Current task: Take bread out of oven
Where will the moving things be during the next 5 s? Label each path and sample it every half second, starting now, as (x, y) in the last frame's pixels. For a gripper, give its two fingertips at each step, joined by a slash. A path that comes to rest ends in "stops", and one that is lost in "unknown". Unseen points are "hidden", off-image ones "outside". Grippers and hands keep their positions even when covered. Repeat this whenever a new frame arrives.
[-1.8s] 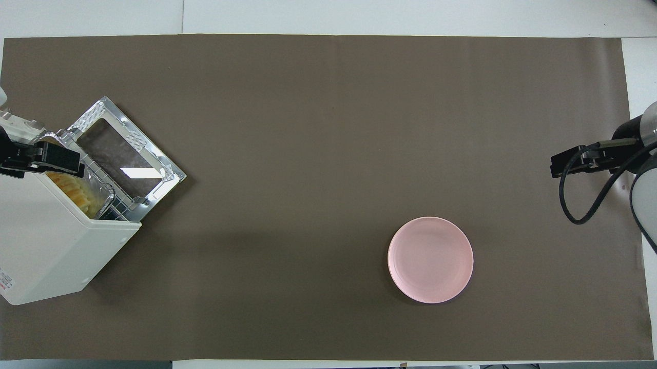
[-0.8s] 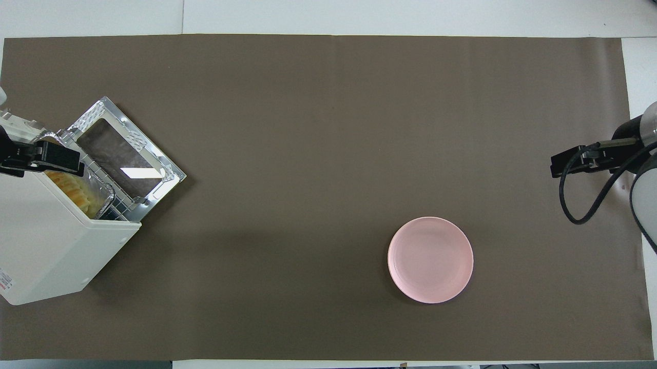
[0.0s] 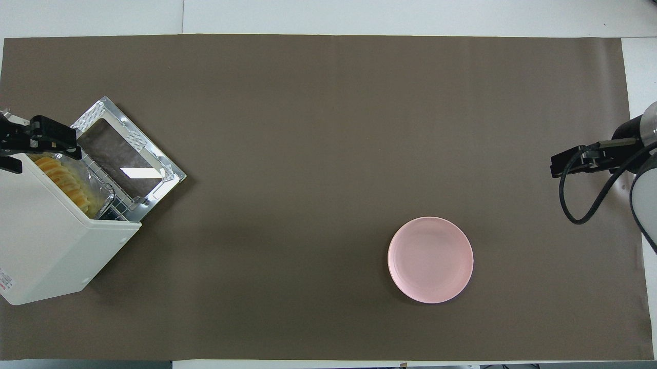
aluminium foil tray: (70, 183) (70, 183) (70, 183) (70, 183) (70, 183) (72, 183) (86, 178) (128, 158) (208, 143) (278, 156) (291, 166)
golden ridged bread roll: (66, 186) (66, 186) (66, 186) (66, 186) (66, 186) (68, 185) (81, 179) (108, 160) hidden (278, 153) (289, 161)
robot's left gripper: (73, 154)/(16, 167) (103, 120)/(56, 144) (107, 122)/(67, 148) (113, 142)/(75, 166) (114, 147)/(78, 171) (112, 152)/(82, 172) (98, 161)/(97, 161) (153, 126)/(153, 126) (237, 126)/(236, 126) (306, 162)/(306, 162) (316, 168)/(315, 168)

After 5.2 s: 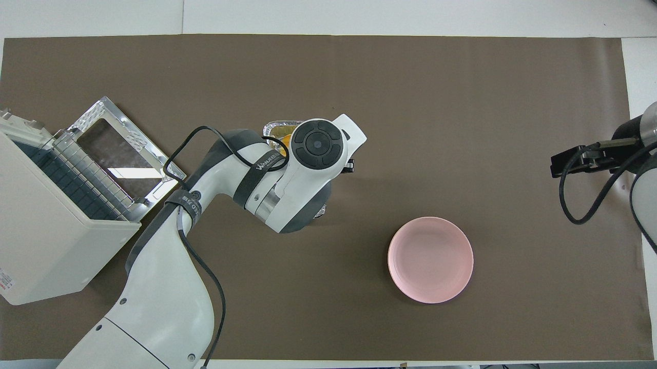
aluminium foil tray: (295, 170) (295, 170) (295, 170) (295, 170) (295, 170) (295, 170) (295, 170) (295, 170) (297, 171) (325, 157) (376, 142)
golden ridged bread roll: (291, 165) (291, 165) (291, 165) (291, 165) (291, 165) (291, 165) (291, 165) (291, 165) (292, 166) (320, 154) (371, 140)
robot's left gripper: (328, 166)/(313, 165) (288, 117)/(248, 128) (172, 96)/(128, 114) (86, 149)/(30, 157) (83, 160)/(26, 167) (78, 161)/(20, 169) (73, 162)/(16, 168) (79, 162)/(21, 166) (85, 161)/(27, 165) stops
robot's right gripper: (610, 166)/(555, 171) (610, 166)/(555, 171) (610, 166)/(555, 171) (585, 164)/(532, 172) (450, 164)/(403, 171) (359, 173)/(319, 173) (348, 172)/(309, 170) (346, 177)/(311, 174) (336, 183)/(319, 181) (337, 177)/(336, 177) (430, 147)/(429, 147)

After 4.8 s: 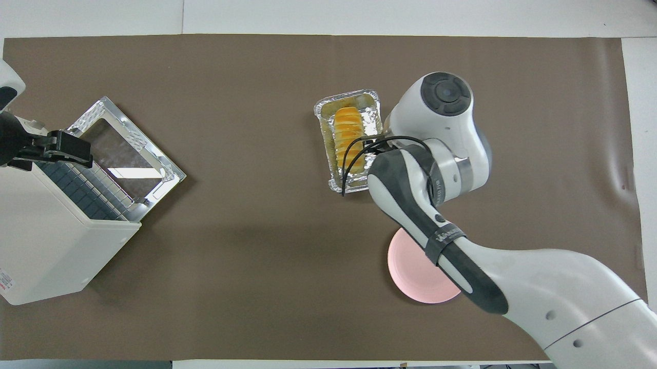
aluminium foil tray: (353, 140) (407, 145) (425, 148) (425, 149) (425, 149) (425, 149) (425, 149) (429, 149) stops
golden ridged bread roll: (350, 138) (399, 143) (416, 145) (416, 146) (416, 146) (416, 146) (417, 146) (439, 148) (462, 167) (474, 220) (440, 233)
robot's right gripper: (382, 154)/(382, 154) (451, 156)/(450, 156) (463, 150)/(440, 153) (438, 147)/(401, 151) (439, 145)/(405, 147) (432, 147)/(407, 148) (428, 151)/(410, 152) (429, 152)/(425, 153) (485, 170)/(481, 170) (470, 230)/(466, 231) (443, 235)/(439, 235)

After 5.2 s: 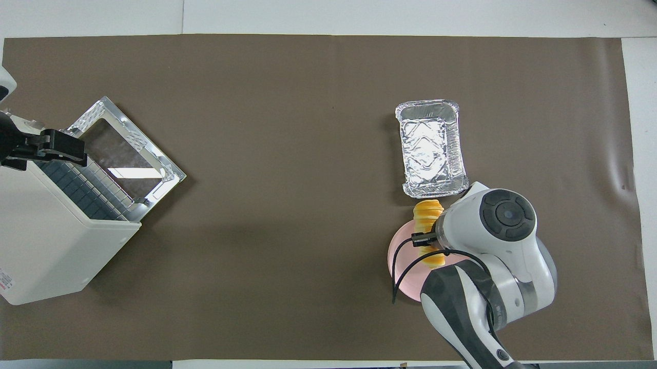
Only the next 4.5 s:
golden ridged bread roll: (430, 234) (422, 242) (423, 256) (433, 260) (440, 258) (438, 263) stops
robot's right gripper: (433, 239)/(430, 240) (425, 249)/(422, 249) (425, 262)/(422, 262) (435, 267)/(432, 267) (445, 263)/(442, 264) (458, 254)/(429, 258) (534, 201)/(484, 202) (595, 158)/(538, 163) (594, 168)/(537, 172) (602, 170)/(544, 169)

